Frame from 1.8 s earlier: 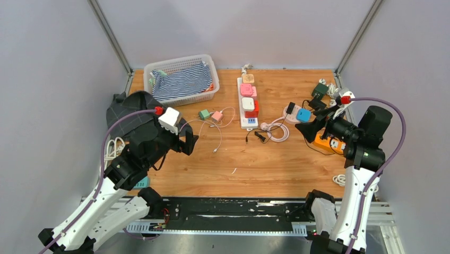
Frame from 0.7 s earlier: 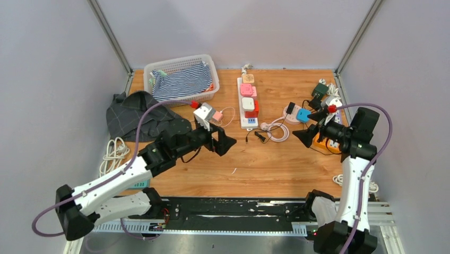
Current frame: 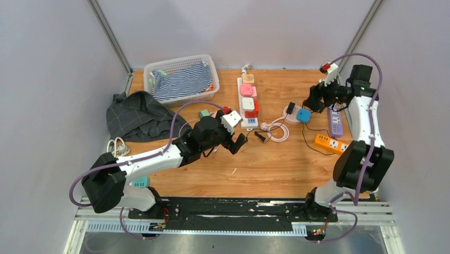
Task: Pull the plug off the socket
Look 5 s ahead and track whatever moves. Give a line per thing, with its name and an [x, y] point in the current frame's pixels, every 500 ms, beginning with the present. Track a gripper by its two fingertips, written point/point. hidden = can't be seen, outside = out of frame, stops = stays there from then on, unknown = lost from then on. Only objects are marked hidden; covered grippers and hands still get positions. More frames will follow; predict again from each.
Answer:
blue cube plug: [304, 115] [304, 115] [304, 115] [302, 122] [291, 141] [279, 158] stops
round pink socket: [293, 114] [293, 114] [293, 114] [292, 120] [283, 137] [273, 152] stops
small black adapter plug: [290, 108] [290, 108] [290, 108] [290, 113] [281, 129] [271, 143] stops
coiled pink cable: [276, 131] [276, 131] [276, 131] [273, 134] [259, 146] [246, 157] stops
robot's left gripper: [232, 125]/[246, 140] [231, 126]/[244, 142] [231, 126]/[244, 142] [231, 126]/[244, 142] [231, 127]/[245, 143] [235, 132]/[246, 149] [238, 137]/[248, 154] [251, 132]/[259, 152] [257, 134]/[264, 154] [243, 151]/[253, 162] [245, 156]/[254, 163]
robot's right gripper: [303, 103]/[317, 94] [301, 103]/[312, 98] [301, 103]/[306, 101] [294, 105]/[298, 104] [291, 126]/[294, 125] [276, 140]/[279, 137] [281, 128]/[289, 117] [278, 148]/[286, 129] [279, 147]/[288, 128] [282, 145]/[291, 128] [282, 145]/[292, 127]

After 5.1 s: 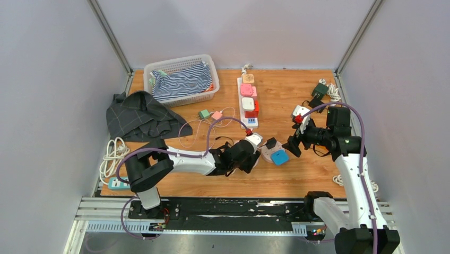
blue cube plug: [279, 158] [279, 158] [265, 159] [261, 160] [260, 160] [259, 160] [259, 159] [258, 157] [257, 158] hidden hidden
round pink socket: [273, 152] [272, 152] [257, 154] [252, 155] [251, 156] [251, 156] [251, 156] [251, 156] [250, 156] [253, 159] [255, 163]
small black adapter plug: [271, 143] [270, 143] [253, 147] [249, 148] [248, 149] [248, 149] [248, 149] [248, 148] [248, 148] [250, 151] [253, 154]
coiled pink cable: [246, 158] [246, 158] [232, 165] [228, 169] stops
robot's left gripper: [246, 157]/[254, 163] [251, 166]/[253, 167] [239, 174]/[239, 174] [230, 170]/[239, 177] [227, 143]/[242, 157] [225, 147]/[240, 160] [222, 151]/[236, 164] [221, 151]/[235, 165] [224, 151]/[237, 167] [228, 157]/[237, 176] [233, 158]/[241, 177]
robot's right gripper: [282, 145]/[292, 127] [282, 145]/[292, 127] [282, 146]/[291, 128] [276, 164]/[278, 141] [270, 172]/[264, 151] [266, 169]/[257, 154] [263, 161]/[257, 150] [261, 156]/[258, 147] [258, 158]/[256, 153] [259, 161]/[257, 158] [260, 167]/[259, 163]

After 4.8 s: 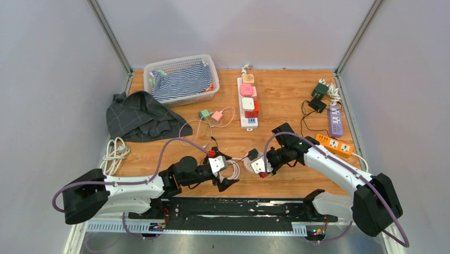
robot's left gripper: [232, 158]/[240, 179] [235, 153]/[245, 170] [238, 153]/[247, 165] [243, 154]/[252, 166] [246, 153]/[254, 164] [248, 153]/[253, 161] [248, 154]/[253, 161] [249, 155]/[254, 163] [250, 156]/[255, 163] stops

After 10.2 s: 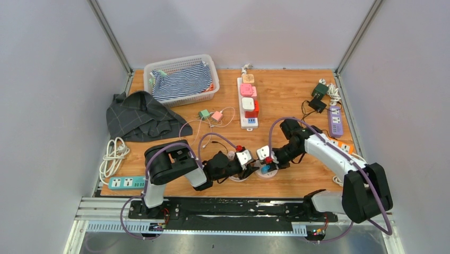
robot's left gripper: [256, 161]/[260, 168] [257, 162]/[260, 168] [258, 162]/[261, 168] [259, 162]/[262, 168] [262, 160]/[265, 167] [251, 158]/[258, 170] [239, 157]/[247, 174] [252, 161]/[258, 180] [258, 163]/[262, 176] [260, 164]/[263, 174] [262, 165]/[265, 174]

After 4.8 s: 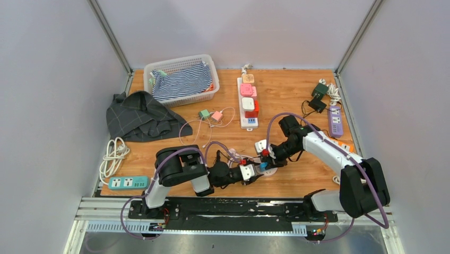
blue cube plug: [266, 165] [265, 165] [264, 164] [265, 164] [268, 163] [268, 163] [268, 164] [274, 160] [285, 149] [297, 137] [308, 124]
robot's left gripper: [261, 164]/[265, 174] [262, 164]/[265, 173] [264, 164]/[268, 172] [267, 163]/[271, 171] [269, 162]/[272, 171] [269, 161]/[273, 172] [263, 162]/[269, 181] [258, 160]/[264, 180] [258, 148]/[266, 170] [253, 131]/[266, 151] [240, 132]/[253, 149]
robot's right gripper: [265, 168]/[264, 165] [263, 170]/[262, 167] [262, 171]/[261, 167] [265, 169]/[264, 166] [268, 167]/[267, 164] [264, 168]/[263, 165] [267, 168]/[266, 165] [271, 166]/[270, 162] [280, 152]/[280, 148] [295, 137]/[297, 134] [307, 122]/[309, 121]

